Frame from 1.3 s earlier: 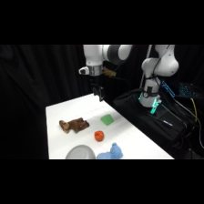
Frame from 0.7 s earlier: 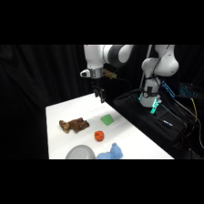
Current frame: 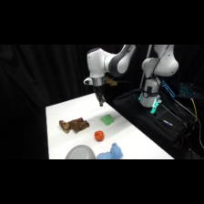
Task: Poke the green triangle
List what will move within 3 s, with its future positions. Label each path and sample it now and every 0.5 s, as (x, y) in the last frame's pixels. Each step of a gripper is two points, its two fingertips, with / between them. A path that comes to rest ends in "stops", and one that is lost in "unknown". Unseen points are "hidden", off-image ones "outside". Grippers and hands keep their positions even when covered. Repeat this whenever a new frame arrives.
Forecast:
black two-finger gripper: (101, 106)/(102, 106) (102, 111)/(103, 112) (104, 117)/(105, 117) (104, 116)/(105, 117) (104, 116)/(105, 116) (104, 107)/(105, 108) (105, 102)/(106, 103)

